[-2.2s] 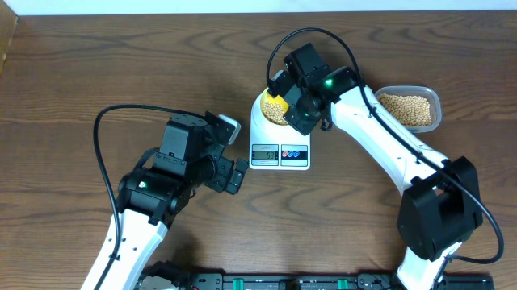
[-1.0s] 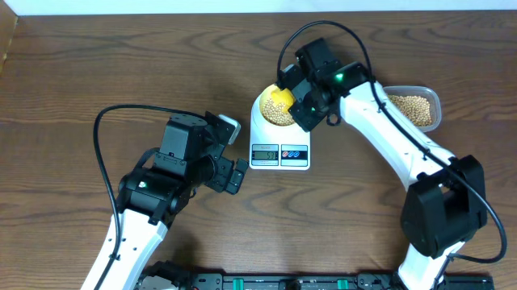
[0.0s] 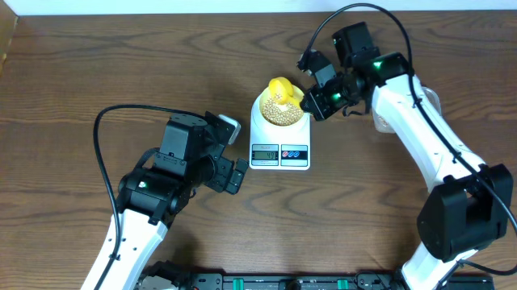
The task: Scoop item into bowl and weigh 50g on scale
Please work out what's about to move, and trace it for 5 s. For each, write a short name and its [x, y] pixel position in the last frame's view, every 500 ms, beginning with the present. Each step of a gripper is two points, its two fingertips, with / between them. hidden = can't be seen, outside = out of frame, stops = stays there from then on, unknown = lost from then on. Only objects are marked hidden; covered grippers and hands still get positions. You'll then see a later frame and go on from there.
yellow measuring scoop: [290, 94] [301, 90] [299, 90] [301, 91] [297, 92] [294, 92] [291, 92] [295, 93] [291, 96] [289, 99] [283, 103]
robot's right gripper: [302, 105]/[302, 105] [315, 101]/[315, 101] [316, 97]/[316, 97] [311, 101]/[311, 101] [308, 102]/[308, 102] [304, 103]/[304, 103] [304, 101]/[304, 101] [308, 102]/[308, 102] [301, 106]/[301, 106] [305, 106]/[305, 106] [293, 112]/[293, 112]

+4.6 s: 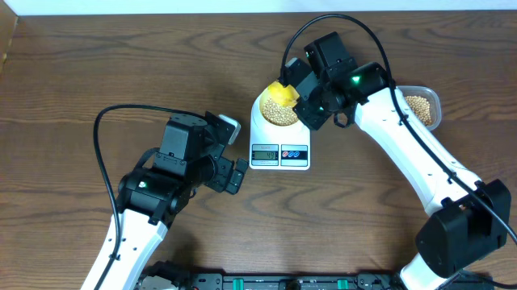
yellow measuring scoop: [289, 99] [282, 104] [286, 97] [305, 81] [386, 74] [431, 93] [423, 103] [423, 115] [423, 122] stops
robot's right gripper: [300, 109]/[300, 109] [293, 113]/[293, 113] [301, 107]/[301, 107] [321, 93]/[321, 93] [397, 91]/[397, 91] [444, 107]/[444, 107] [422, 115]/[422, 115] [413, 127]/[414, 127] [412, 130]/[452, 142] [435, 122]/[483, 135] [422, 174]/[476, 179]

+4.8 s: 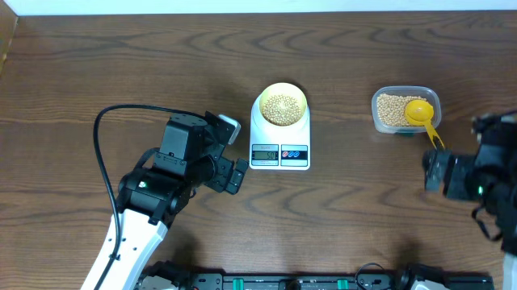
robot's right gripper: [424, 159]/[477, 164] [422, 175]/[476, 179] [422, 175]/[476, 179] [422, 175]/[476, 179] [422, 176]/[476, 180] [414, 160]/[470, 153] [397, 155]/[449, 145] [384, 164]/[433, 154] [383, 162]/[431, 155] [383, 164]/[431, 158] [386, 164]/[434, 159]

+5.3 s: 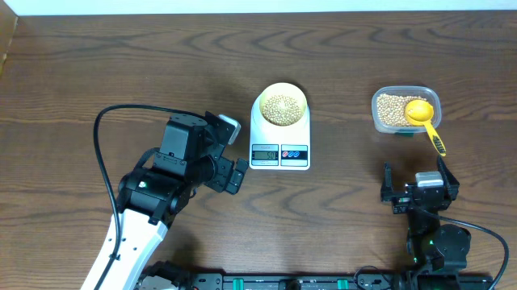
robot's left gripper: [211, 144]/[247, 164] [211, 144]/[247, 164] [211, 144]/[247, 164] [211, 144]/[247, 164] [211, 144]/[247, 164] [211, 144]/[247, 164] [211, 144]/[247, 164] [211, 145]/[247, 165] [165, 115]/[209, 124] [131, 136]/[184, 144] [130, 151]/[183, 158]

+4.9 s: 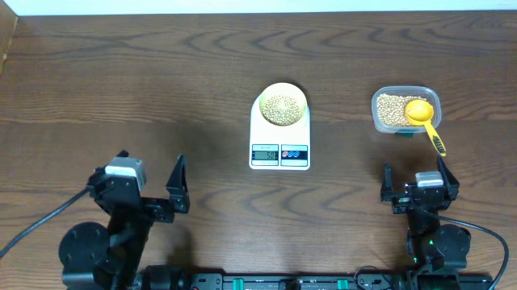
robot's left gripper: [130, 150]/[182, 156] [132, 155]/[184, 161] [132, 156]/[184, 163] [130, 162]/[183, 169] [120, 158]/[174, 160] [128, 153]/[177, 153] [136, 154]/[182, 154] [138, 166]/[179, 161] [140, 164]/[183, 163] stops

